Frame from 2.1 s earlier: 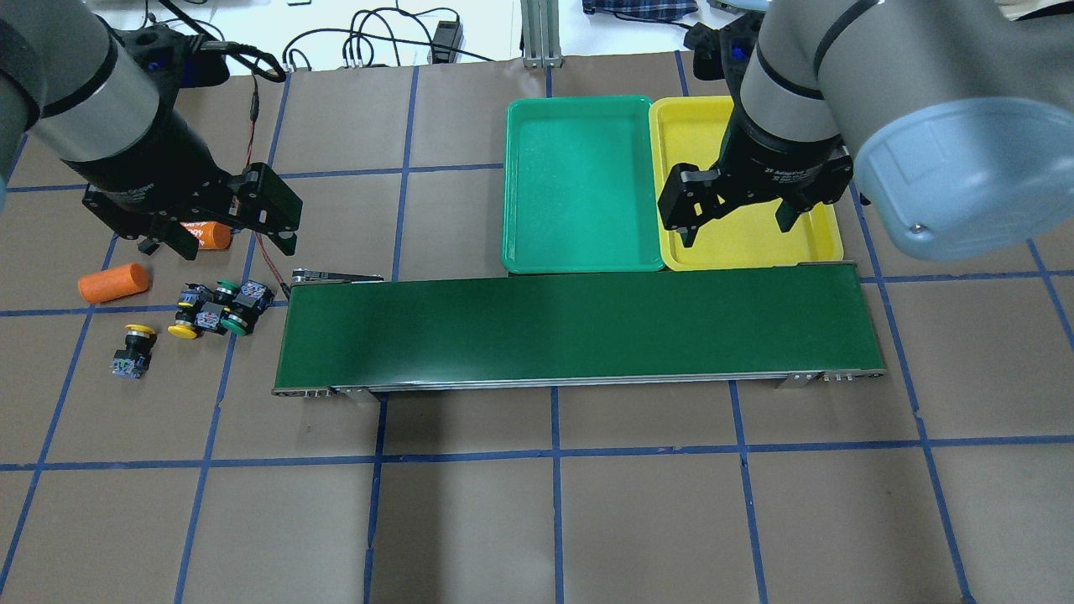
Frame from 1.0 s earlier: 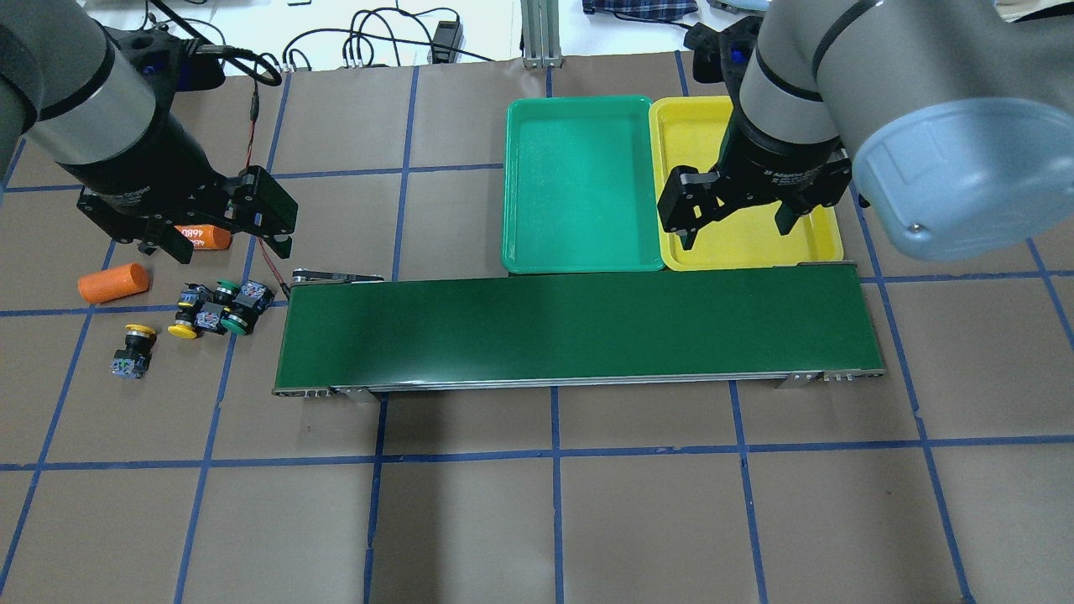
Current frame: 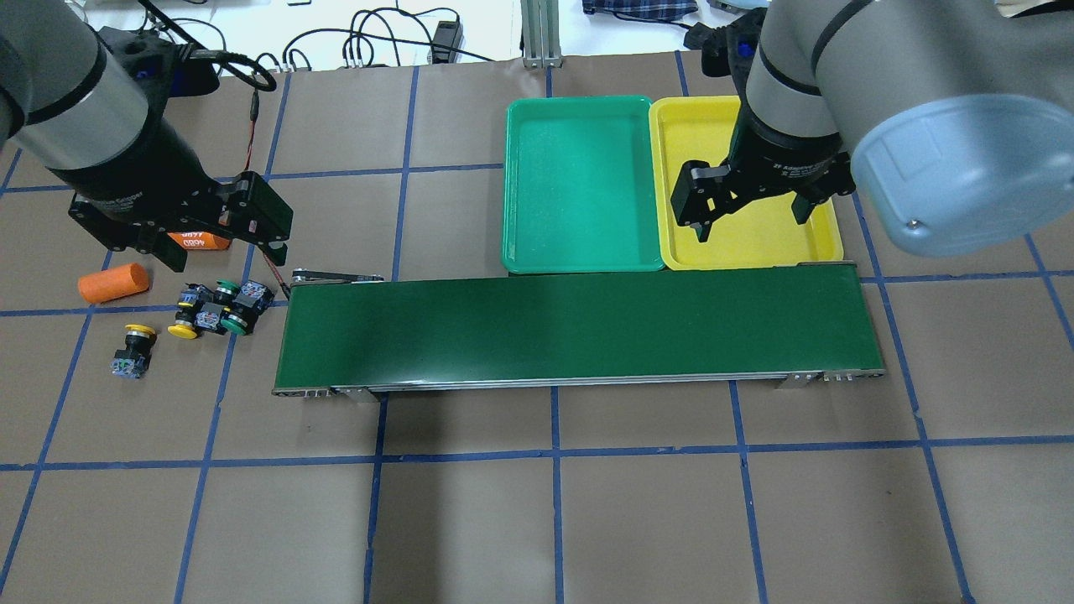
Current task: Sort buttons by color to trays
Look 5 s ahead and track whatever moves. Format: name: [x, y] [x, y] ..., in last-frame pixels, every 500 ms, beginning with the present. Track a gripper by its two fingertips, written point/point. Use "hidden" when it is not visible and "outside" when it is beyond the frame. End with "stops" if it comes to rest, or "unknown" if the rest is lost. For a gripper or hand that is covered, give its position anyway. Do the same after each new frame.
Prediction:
robot's left gripper: [188, 264]/[279, 258] [185, 269]/[276, 263] [106, 272]/[193, 252] [49, 280]/[127, 255] [3, 272]/[74, 256] [35, 279]/[97, 266] [58, 276]/[116, 262] [69, 276]/[125, 262] [77, 281]/[131, 267] [87, 286]/[139, 272] [86, 279]/[135, 266]

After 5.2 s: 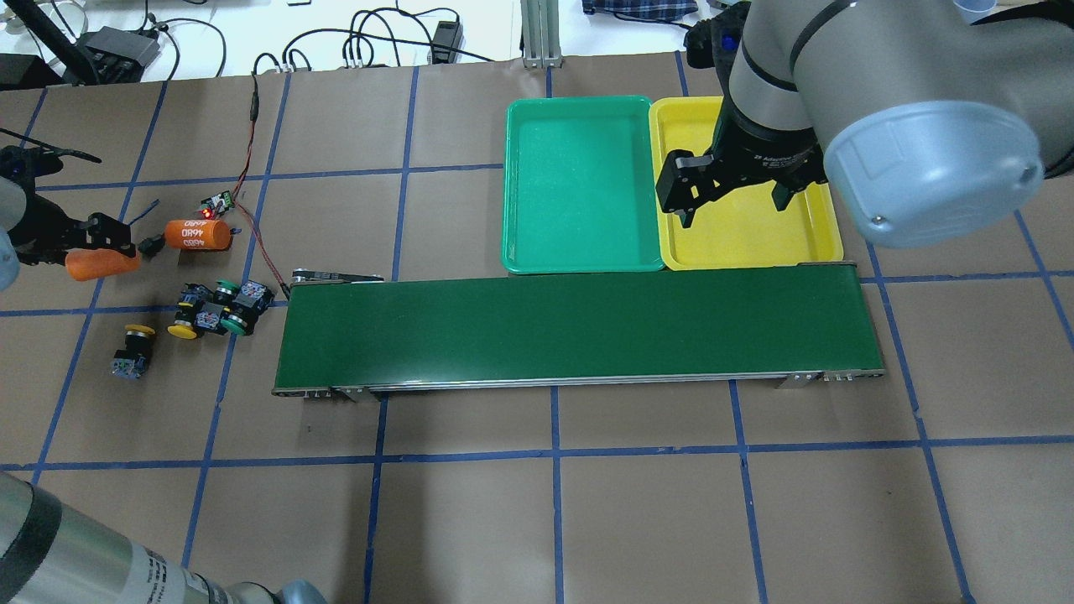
plain orange cylinder: [102, 262] [166, 202] [215, 210] [257, 258] [280, 292] [297, 310] [308, 323] [319, 327] [330, 327] [342, 327] [354, 327]
robot's left gripper: [82, 262]/[133, 251] [143, 188]/[199, 186] [202, 184]/[258, 182] [238, 250]/[293, 247] [256, 298]/[311, 295] [276, 306]/[330, 305] [283, 320]/[336, 319] [267, 315]/[328, 315] [168, 256]/[234, 248] [135, 227]/[199, 220] [151, 222]/[208, 219]

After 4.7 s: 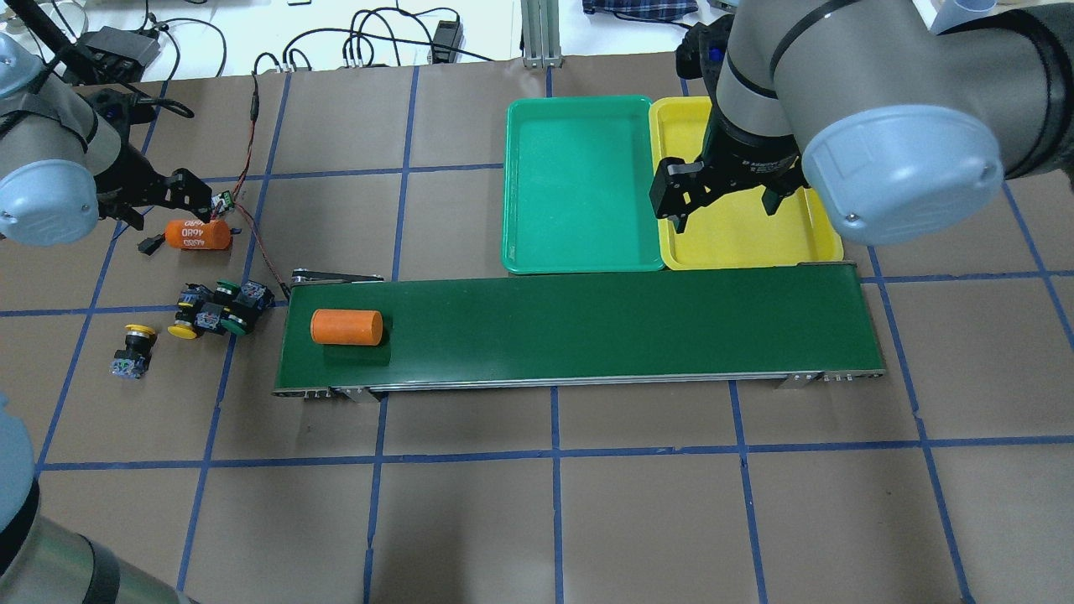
plain orange cylinder: [346, 327] [358, 327] [370, 325] [382, 322] [396, 322] [409, 321] [421, 320] [432, 320] [443, 320] [454, 320] [466, 320]
orange cylinder with white print: [198, 235] [198, 235] [198, 235] [198, 235] [198, 235] [198, 235] [200, 237] [189, 231] [235, 260] [290, 295] [304, 309]
robot's left gripper: [143, 224]/[204, 218] [153, 220]/[209, 218] [153, 221]/[205, 222] [160, 214]/[211, 215] [169, 218]/[218, 218] [175, 226]/[223, 225] [183, 235]/[228, 233] [173, 232]/[219, 228] [219, 261]/[270, 255] [271, 298]/[324, 290] [286, 315]/[340, 306]

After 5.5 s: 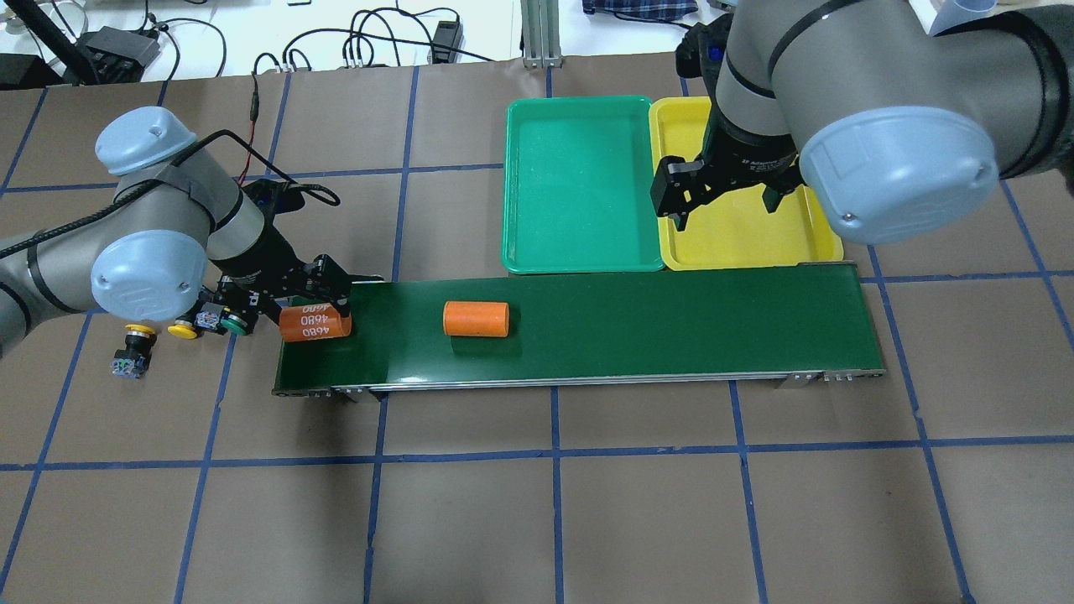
plain orange cylinder: [477, 319] [488, 319] [499, 319] [510, 318] [520, 317] [531, 317] [543, 317] [554, 316] [565, 316] [577, 315] [589, 315]
orange cylinder with white print: [316, 322] [325, 322] [337, 326] [347, 327] [357, 324] [368, 324] [379, 324] [390, 323] [401, 322] [412, 322] [424, 322]
yellow push button: [134, 351] [134, 351] [134, 351] [134, 351] [134, 351] [134, 351] [146, 345] [193, 319] [240, 294] [275, 288] [297, 300]
robot's left gripper: [286, 320]/[344, 311] [209, 263]/[275, 253] [81, 259]/[150, 244] [41, 282]/[104, 275] [80, 326]/[136, 319] [103, 341]/[155, 334] [124, 342]/[143, 340] [130, 280]/[150, 278] [219, 255]/[241, 252] [285, 293]/[306, 289] [299, 312]/[321, 308]

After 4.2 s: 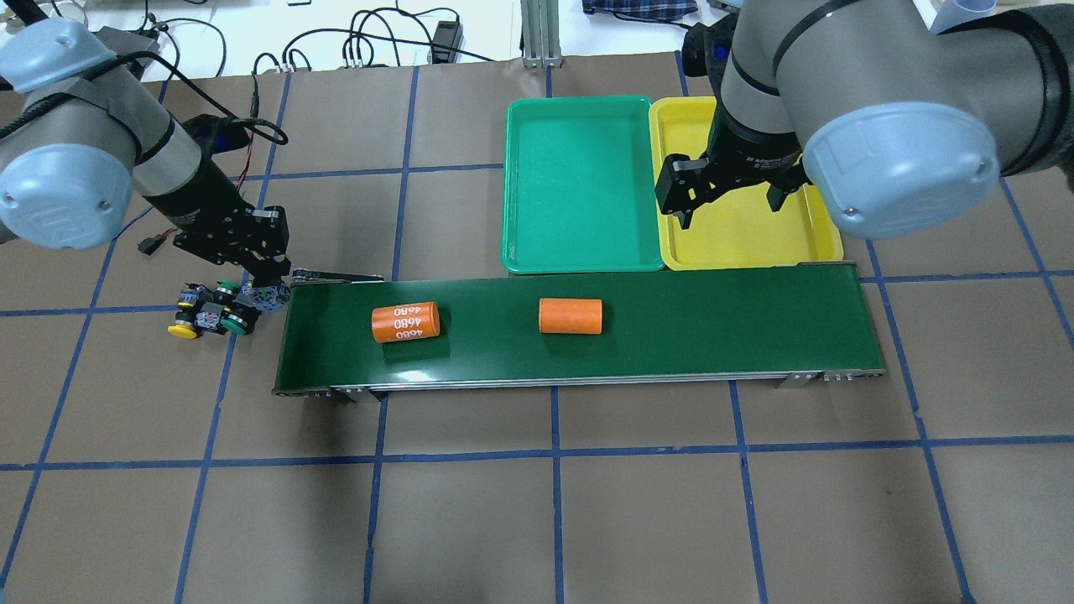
plain orange cylinder: [571, 315] [583, 315] [595, 315] [607, 315] [620, 315] [632, 314] [644, 314] [657, 313] [670, 312] [683, 312] [696, 311]
orange cylinder with white print: [406, 322] [418, 322] [429, 322] [441, 322] [453, 321] [465, 320] [477, 320] [490, 320] [502, 319] [515, 319] [528, 319]
yellow push button: [263, 282] [286, 294] [308, 306] [330, 319] [342, 318] [352, 317] [365, 317] [378, 317] [390, 317] [402, 317] [414, 316]
yellow push button: [190, 310] [190, 310] [190, 310] [190, 310] [190, 310] [190, 310] [190, 310] [190, 310] [190, 310] [192, 300] [195, 286]
robot's left gripper: [263, 274]/[284, 270] [295, 309]/[316, 305] [289, 309]/[329, 302] [214, 265]/[278, 255] [114, 264]/[178, 260] [107, 282]/[160, 281] [141, 291]/[180, 290] [157, 300]/[195, 298] [165, 304]/[201, 303] [171, 305]/[197, 305] [169, 299]/[186, 299]

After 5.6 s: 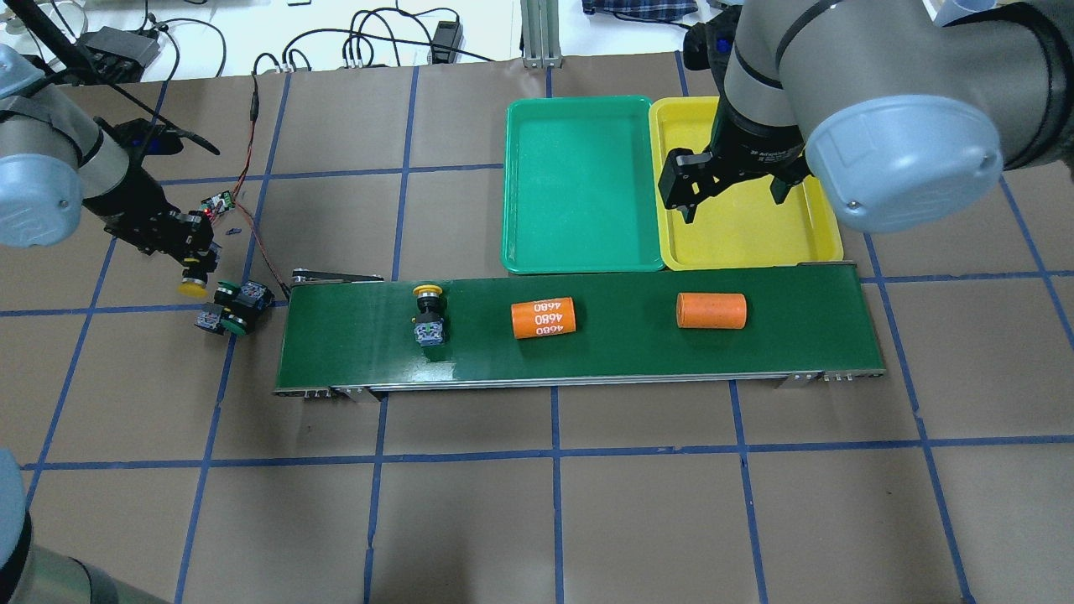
plain orange cylinder: [712, 310] [725, 310] [738, 310] [751, 310] [764, 309] [776, 308] [789, 307] [802, 306] [815, 305] [828, 305] [836, 305]
orange cylinder with white print: [544, 319] [557, 318] [570, 317] [583, 316] [596, 316] [608, 315] [621, 315] [633, 315] [645, 314] [657, 314] [665, 314]
yellow push button: [430, 315] [442, 315] [454, 315] [466, 315] [479, 314] [491, 314] [503, 314] [515, 313] [528, 312] [540, 312] [547, 312]
yellow push button: [198, 268] [255, 293] [296, 310] [309, 313] [321, 317] [333, 319] [345, 319] [358, 318] [369, 317] [380, 317] [388, 317]
robot's left gripper: [193, 262]/[212, 262] [269, 274]/[291, 273] [285, 306]/[306, 305] [273, 306]/[319, 304] [231, 259]/[294, 255] [148, 251]/[206, 249] [160, 285]/[201, 286] [181, 297]/[218, 299] [195, 296]/[231, 296] [204, 302]/[234, 302] [209, 302]/[229, 302]
robot's right gripper: [689, 215]/[771, 198] [689, 213]/[771, 196] [686, 213]/[769, 197] [686, 215]/[769, 199] [686, 207]/[769, 191] [697, 185]/[781, 167] [692, 185]/[777, 167] [660, 195]/[743, 187] [614, 211]/[693, 210] [555, 223]/[628, 225] [533, 250]/[595, 252]

